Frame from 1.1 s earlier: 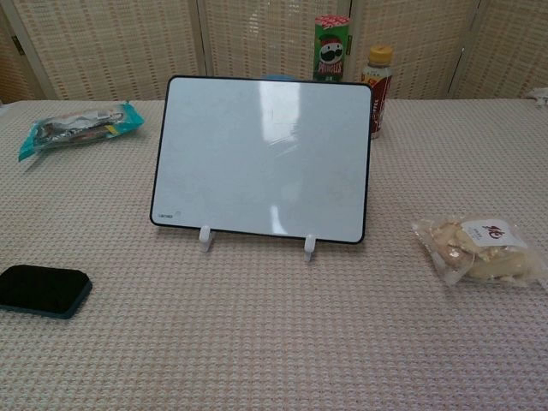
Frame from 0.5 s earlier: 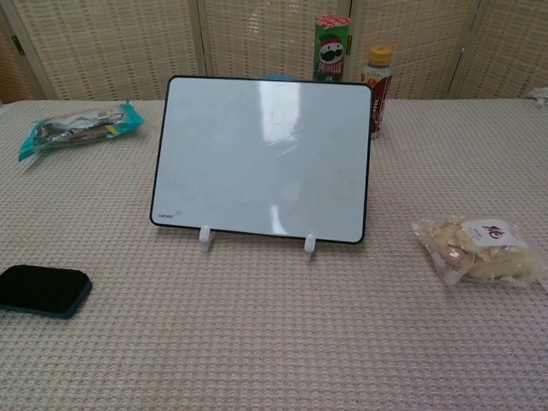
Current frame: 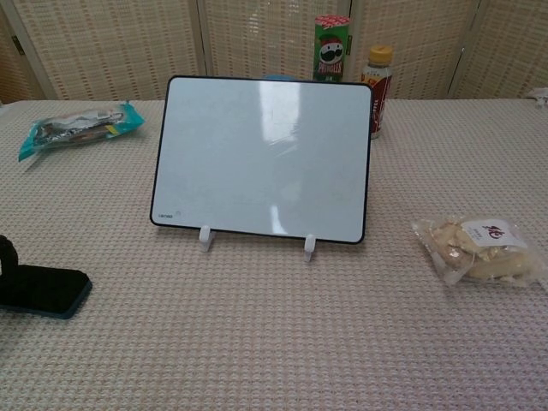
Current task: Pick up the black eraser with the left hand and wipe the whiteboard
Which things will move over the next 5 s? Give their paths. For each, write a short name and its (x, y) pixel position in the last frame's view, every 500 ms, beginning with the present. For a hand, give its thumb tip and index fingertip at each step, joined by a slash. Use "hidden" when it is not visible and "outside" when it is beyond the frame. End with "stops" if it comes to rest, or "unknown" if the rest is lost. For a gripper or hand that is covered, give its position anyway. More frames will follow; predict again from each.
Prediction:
black eraser: (41, 291) (41, 291) (41, 291) (45, 288) (80, 238) (149, 192) (215, 171) (228, 182) (232, 187) (235, 182) (236, 181)
left robot hand: (0, 320)/(9, 269) (14, 317)/(58, 259) (26, 314)/(65, 263) (34, 307)/(60, 266) (76, 259)/(92, 216) (149, 215)/(157, 170) (209, 193)/(221, 151) (221, 202)/(234, 161) (225, 206)/(238, 167) (226, 202)/(241, 161) (231, 216)/(251, 162)

